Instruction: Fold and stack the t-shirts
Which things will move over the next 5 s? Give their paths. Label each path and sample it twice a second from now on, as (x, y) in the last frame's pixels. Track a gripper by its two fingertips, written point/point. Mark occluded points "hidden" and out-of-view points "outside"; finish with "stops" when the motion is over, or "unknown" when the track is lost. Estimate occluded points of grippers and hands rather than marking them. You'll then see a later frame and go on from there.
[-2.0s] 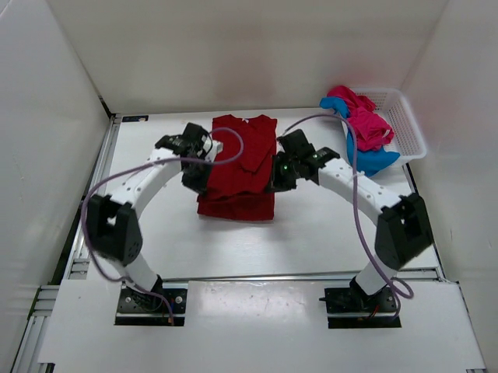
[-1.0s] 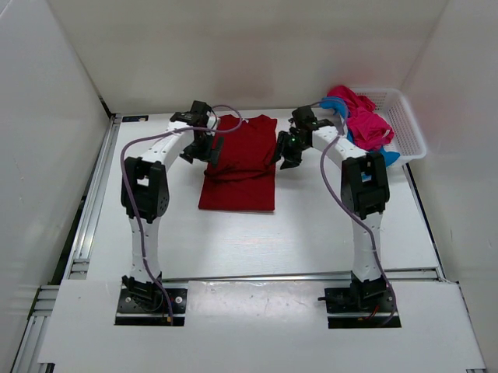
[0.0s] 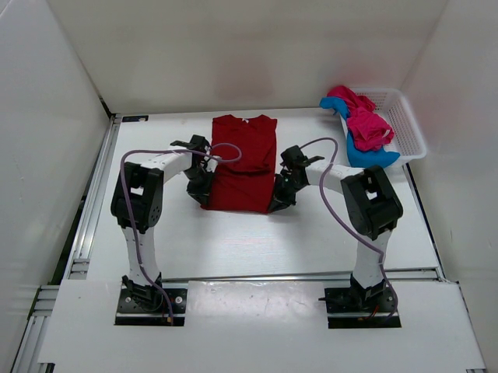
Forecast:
dark red t-shirt: (241, 164) (239, 186) (240, 207) (240, 208) (240, 204) (239, 192) (239, 180) (240, 178) (240, 177) (238, 173) (237, 169)
robot's left gripper: (207, 206)/(207, 206) (201, 229)/(201, 229) (181, 252)/(196, 258) (193, 252)/(207, 260) (204, 258)/(204, 258) (203, 250)/(203, 250) (200, 188)/(200, 188) (205, 169)/(205, 169) (191, 155)/(208, 158) (212, 146)/(214, 147) (207, 145)/(221, 148)
robot's right gripper: (268, 210)/(269, 210) (276, 234)/(276, 234) (273, 262)/(285, 264) (273, 259)/(287, 261) (272, 256)/(280, 258) (274, 251)/(274, 251) (270, 177)/(270, 177) (273, 154)/(273, 154) (270, 145)/(278, 153) (267, 144)/(267, 144) (265, 152)/(265, 152)

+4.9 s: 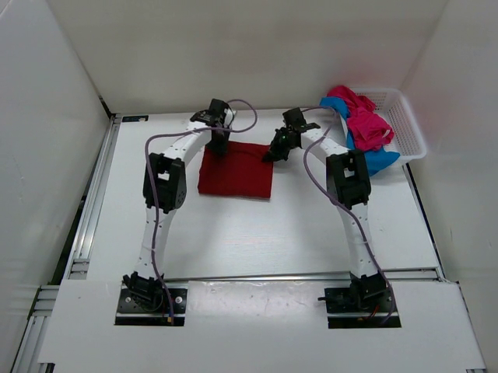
dark red t-shirt: (237, 169) (237, 168) (234, 166) (221, 163) (208, 160) (162, 149) (138, 143) stops
pink t-shirt: (363, 118) (363, 118) (363, 118) (363, 118) (363, 118) (363, 118) (363, 118) (363, 118) (362, 118) (362, 103) (340, 77)
robot's left gripper: (219, 153)/(222, 154) (193, 148)/(214, 152) (192, 165)/(211, 165) (213, 177)/(214, 176) (185, 163)/(186, 163) (116, 148)/(117, 148) (103, 151)/(115, 147) (86, 132)/(111, 126) (104, 114)/(130, 109) (106, 125)/(133, 120) (108, 138)/(136, 133)
robot's right gripper: (263, 160)/(263, 160) (267, 146)/(269, 148) (280, 150)/(290, 155) (303, 152)/(312, 158) (316, 140)/(327, 146) (318, 134)/(330, 141) (319, 135)/(332, 141) (346, 107)/(363, 118) (357, 125)/(363, 135) (385, 82)/(386, 83) (327, 27)/(329, 26)

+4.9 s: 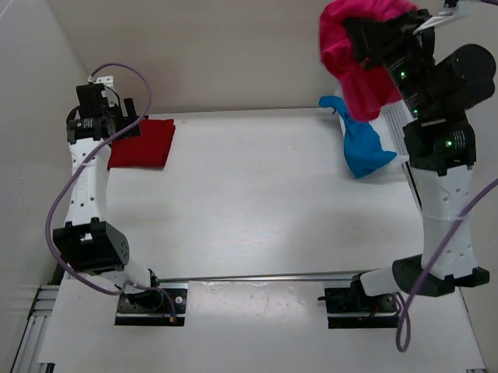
pink t-shirt: (364, 53) (247, 170) (241, 178) (238, 182) (237, 196) (237, 202) (237, 198) (238, 197) (241, 196) (245, 199) (245, 198)
robot's left gripper: (107, 134)/(135, 129) (130, 156)/(157, 154) (160, 191)/(183, 195) (182, 198)/(182, 198) (158, 183)/(158, 183) (147, 173)/(165, 175) (189, 202)/(211, 216) (203, 233)/(217, 250) (213, 238)/(213, 238) (174, 245)/(174, 245) (176, 247)/(176, 247)
robot's right gripper: (349, 17)/(351, 17) (253, 120)/(274, 125) (263, 172)/(284, 179) (275, 197)/(277, 198) (322, 187)/(322, 187) (321, 164)/(332, 170) (297, 200)/(317, 208) (271, 215)/(284, 231) (286, 219)/(286, 219) (309, 233)/(317, 243) (300, 239)/(307, 247)

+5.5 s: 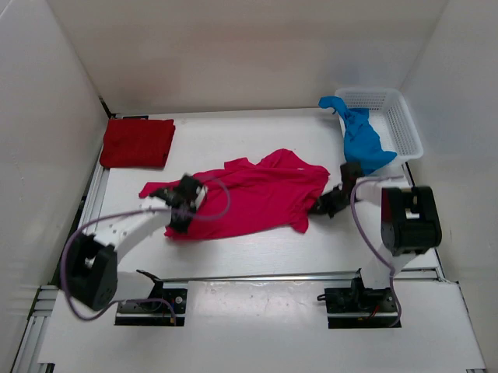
pink t-shirt: (245, 197) (255, 107) (255, 150) (237, 186) (237, 186) (237, 186) (237, 186) (237, 186) (237, 188) (236, 182) (243, 105)
blue t-shirt: (360, 140) (360, 85) (352, 136) (352, 143) (352, 141) (353, 134) (354, 124) (352, 113) stops
white plastic basket: (380, 127) (370, 114) (364, 166) (365, 167) (365, 166) (367, 157) (369, 146) (370, 135) stops
robot's left gripper: (177, 228)/(177, 228) (166, 60)/(166, 60) (171, 148)/(171, 148) (154, 213)/(154, 213) (155, 214)/(155, 214) (155, 220)/(155, 220) (156, 219)/(156, 219) (156, 219)/(156, 219) (156, 220)/(156, 220) (157, 218)/(157, 218) (148, 49)/(148, 49)
robot's right gripper: (306, 211)/(306, 211) (367, 78)/(367, 78) (321, 214)/(321, 214) (320, 237)/(321, 238) (334, 211)/(347, 231) (350, 201)/(359, 222) (369, 179)/(379, 199) (317, 208)/(338, 218) (304, 236)/(324, 238) (308, 233)/(308, 233) (344, 64)/(344, 64)

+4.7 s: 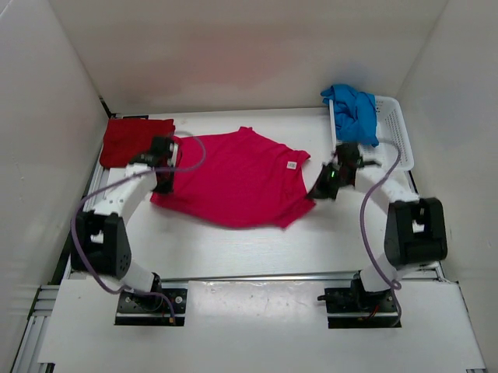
pink t-shirt: (236, 179) (244, 110) (246, 156) (248, 201) (250, 161) (253, 121) (248, 180) (249, 182) (249, 178) stops
robot's left gripper: (161, 192)/(161, 192) (144, 47)/(144, 47) (165, 186)/(165, 186) (157, 226)/(157, 226) (163, 102)/(163, 102) (163, 112)/(163, 112) (163, 202)/(163, 202) (160, 204)/(160, 204) (163, 188)/(164, 188) (151, 182)/(167, 183) (120, 170)/(144, 167)
robot's right gripper: (305, 197)/(305, 197) (347, 70)/(347, 70) (311, 207)/(311, 207) (314, 243)/(314, 243) (332, 94)/(332, 94) (335, 119)/(335, 119) (313, 221)/(313, 221) (311, 193)/(311, 193) (316, 186)/(316, 186) (317, 182)/(320, 183) (316, 180)/(331, 186)

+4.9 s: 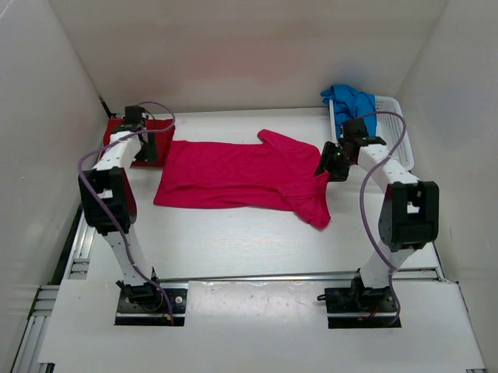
pink t-shirt: (249, 176) (249, 176) (249, 176) (247, 190) (245, 200) stops
robot's left gripper: (124, 164)/(147, 163) (143, 199)/(165, 196) (160, 198)/(160, 198) (137, 222)/(148, 220) (154, 205)/(173, 209) (165, 210)/(183, 216) (153, 194)/(170, 198) (165, 162)/(184, 166) (272, 204)/(282, 215) (278, 220)/(288, 232) (283, 223)/(285, 225)
robot's right gripper: (315, 175)/(327, 180) (313, 221)/(331, 230) (322, 221)/(322, 221) (328, 237)/(328, 237) (328, 242)/(328, 242) (328, 243)/(328, 243) (329, 242)/(329, 242) (329, 243)/(329, 243) (333, 220)/(340, 225) (324, 205)/(329, 209) (315, 206)/(323, 211)

